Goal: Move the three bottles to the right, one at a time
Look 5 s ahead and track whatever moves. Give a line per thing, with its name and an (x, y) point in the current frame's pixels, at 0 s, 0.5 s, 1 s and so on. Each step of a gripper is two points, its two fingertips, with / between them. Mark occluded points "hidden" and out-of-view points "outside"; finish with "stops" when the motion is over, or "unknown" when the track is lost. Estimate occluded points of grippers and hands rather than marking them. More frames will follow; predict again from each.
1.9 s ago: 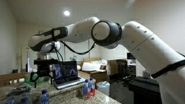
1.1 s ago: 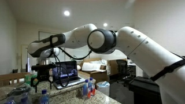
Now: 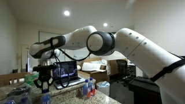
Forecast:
Fiji water bottle with blue cap: (46, 100) (56, 95) (69, 91) (72, 91) (73, 92) (76, 91) (78, 90) (79, 91) stops
gripper: (48, 92)/(43, 93) (58, 86)/(54, 87) (70, 81)/(67, 82) (74, 81)/(71, 82) (75, 82)/(71, 83) (77, 82)/(74, 83) (79, 81)/(76, 82) (80, 82)/(77, 83) (80, 82)/(77, 83) (82, 81)/(76, 83) (83, 77)/(75, 79)

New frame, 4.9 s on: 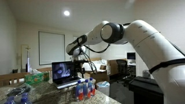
gripper: (83, 78)/(75, 80) (86, 75)/(78, 77) (92, 74)/(84, 76) (93, 76)/(85, 78) (92, 79)/(85, 81) (90, 81)/(84, 83) (88, 81)/(85, 82) (88, 81)/(86, 82) (88, 81)/(85, 82) (87, 81)/(84, 82) (88, 80)/(84, 82)

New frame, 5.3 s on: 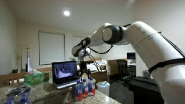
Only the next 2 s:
gripper: (89, 79)/(82, 81) (88, 76)/(81, 77) (82, 70)/(74, 72) (74, 77)/(64, 80) (74, 83)/(62, 87)

